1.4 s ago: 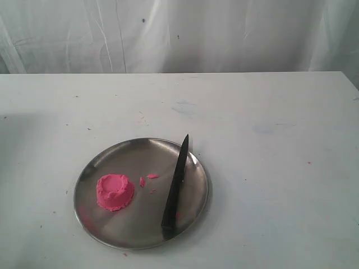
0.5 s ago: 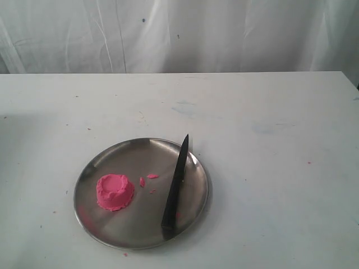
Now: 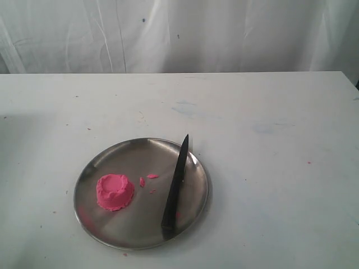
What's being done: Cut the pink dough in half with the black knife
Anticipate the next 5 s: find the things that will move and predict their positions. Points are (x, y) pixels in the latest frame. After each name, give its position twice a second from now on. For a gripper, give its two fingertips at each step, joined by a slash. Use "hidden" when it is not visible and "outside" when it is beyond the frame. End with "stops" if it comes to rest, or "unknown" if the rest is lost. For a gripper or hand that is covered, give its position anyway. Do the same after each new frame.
robot's right gripper: outside outside outside outside outside (307, 185)/(307, 185) (219, 174)/(219, 174) (183, 165)/(183, 165) (176, 199)/(195, 188) (163, 192)/(185, 180) (165, 205)/(185, 196)

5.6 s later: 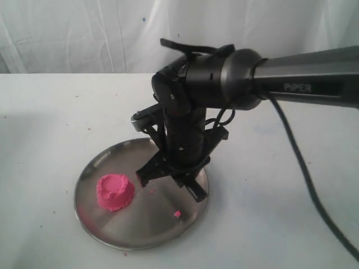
black knife: (177, 168) (139, 169) (156, 178) (163, 220) (188, 213) (205, 201) (199, 187) (199, 188) (196, 192) (192, 189) (192, 189)
robot's right gripper: (178, 184)/(190, 177) (143, 198)/(155, 195) (156, 203)/(164, 205) (163, 245)/(171, 247) (191, 242)/(201, 240) (212, 231)/(221, 227) (209, 212)/(218, 205) (211, 219)/(218, 209) (212, 217)/(219, 207) (207, 213)/(218, 199) (206, 210)/(217, 195)

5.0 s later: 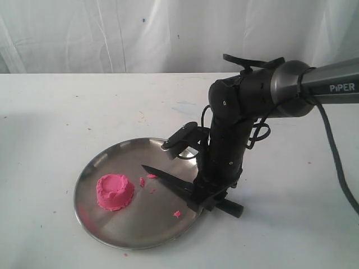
black knife: (192, 189) (192, 189) (192, 189) (192, 189) (192, 189) (192, 189) (192, 189) (188, 194) (201, 185) (207, 128) (219, 121)
robot's right gripper: (206, 210)/(217, 195) (207, 192)/(219, 178) (228, 192)/(237, 168) (225, 224)/(230, 189) (226, 220)/(231, 188) (231, 215)/(236, 185) (226, 215)/(231, 184) (225, 212)/(232, 182) (236, 195)/(237, 185) (243, 164)/(248, 154) (256, 142)/(265, 137)

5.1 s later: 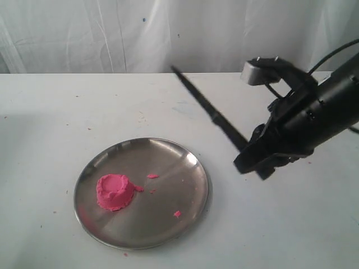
black knife: (222, 123) (194, 135) (196, 146) (198, 156) (200, 166) (208, 155) (215, 146) (215, 148) (207, 159) (166, 180) (154, 187)
pink dough: (115, 192) (115, 192) (115, 192) (115, 192) (115, 192) (115, 192) (118, 191) (133, 186) stops
robot's left gripper: outside outside outside outside (78, 197)/(79, 199) (84, 195)/(85, 196) (90, 199)/(91, 201) (116, 197)/(117, 199) (111, 142)/(112, 144) (91, 130)/(92, 131) (94, 134)/(96, 135)
robot's right gripper: (239, 166)/(246, 162) (211, 185)/(216, 183) (204, 178)/(210, 177) (202, 176)/(208, 176) (220, 213)/(227, 208) (236, 188)/(244, 182) (236, 186)/(243, 180) (235, 186)/(243, 180) (230, 201)/(238, 195) (192, 211)/(198, 203) (183, 216)/(188, 208)

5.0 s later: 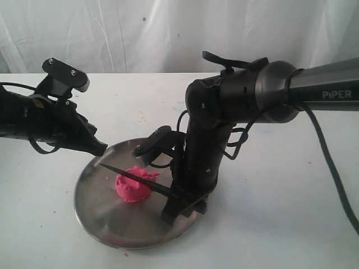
robot's left gripper: (94, 134)/(96, 135) (96, 149)/(98, 149) (107, 159)/(109, 159) (109, 156)/(111, 157) (110, 161)/(112, 162) (111, 162)/(113, 162) (112, 156)/(113, 157) (113, 153)/(115, 153) (116, 163)/(118, 164) (116, 145)/(118, 146) (113, 161)/(115, 162)
robot's right gripper: (183, 216)/(188, 208) (189, 221)/(194, 212) (188, 215)/(193, 207) (189, 211)/(194, 203) (189, 212)/(194, 203) (190, 220)/(195, 212) stops

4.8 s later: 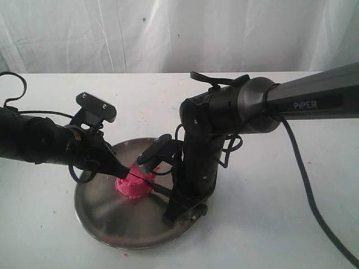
robot's left gripper: (113, 157)/(115, 158) (115, 163)/(116, 164) (115, 163)/(116, 164) (115, 161)/(116, 162) (115, 154)/(117, 155) (117, 164)/(119, 165) (120, 162)/(121, 162) stops
robot's right gripper: (188, 219)/(193, 211) (187, 219)/(193, 211) (187, 219)/(193, 211) (187, 219)/(193, 211) (187, 219)/(193, 211) (187, 219)/(193, 211) (184, 221)/(189, 213) (184, 221)/(189, 213) (184, 222)/(189, 214) (180, 226)/(191, 212) (182, 221)/(192, 208)

